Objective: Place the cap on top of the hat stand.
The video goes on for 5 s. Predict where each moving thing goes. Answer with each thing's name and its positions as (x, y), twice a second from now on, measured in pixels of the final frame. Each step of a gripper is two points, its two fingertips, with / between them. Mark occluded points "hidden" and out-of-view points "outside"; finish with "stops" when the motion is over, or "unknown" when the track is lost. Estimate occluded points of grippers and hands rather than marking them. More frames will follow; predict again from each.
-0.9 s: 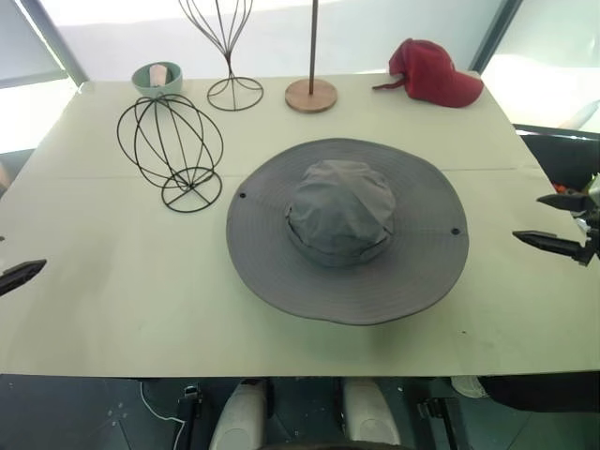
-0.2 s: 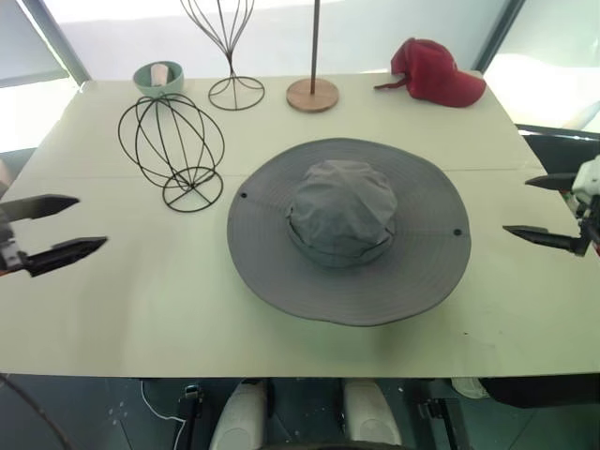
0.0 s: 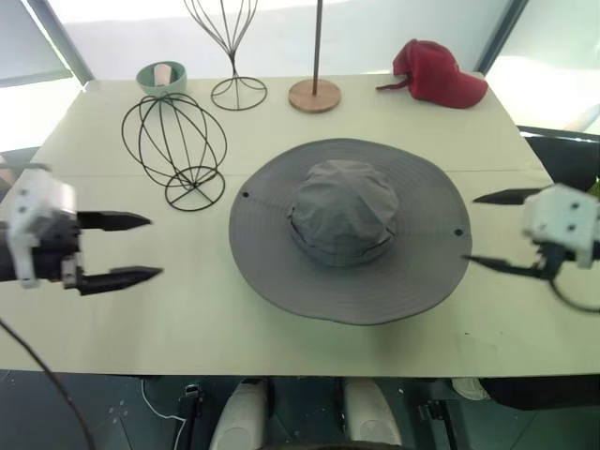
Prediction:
gray wide-brimmed hat: (350, 227) (350, 227) (350, 227) (327, 165) (272, 63) (121, 67) (137, 131) (139, 136) (142, 138) (154, 150) (157, 153)
left gripper: (153, 222)/(164, 270) (209, 233)/(209, 280) (220, 228)/(223, 274) (183, 200)/(197, 242) (88, 177)/(117, 209) (0, 186)/(31, 213) (0, 198)/(9, 225) (0, 192)/(15, 219) (0, 199)/(26, 227) (0, 203)/(23, 231) (0, 203)/(25, 232)
right gripper: (472, 201)/(460, 256) (429, 269)/(433, 324) (393, 261)/(401, 310) (388, 208)/(391, 229) (340, 100)/(341, 105) (217, 91)/(220, 97) (219, 150)/(223, 162) (217, 129)/(229, 170) (260, 131)/(267, 177) (299, 120)/(302, 174) (246, 135)/(264, 181)

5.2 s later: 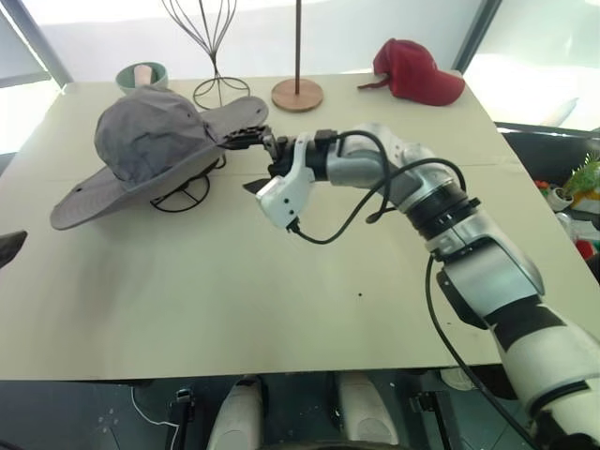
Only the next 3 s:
left gripper: (0, 203)/(27, 232) (0, 203)/(23, 232) (0, 201)/(22, 228) (0, 199)/(22, 226) (0, 205)/(22, 232) (0, 234)/(11, 262) outside
right gripper: (217, 144)/(242, 186) (196, 123)/(221, 175) (217, 171)/(227, 191) (231, 194)/(236, 205) (255, 169)/(266, 207) (357, 124)/(354, 173) (378, 109)/(380, 145)

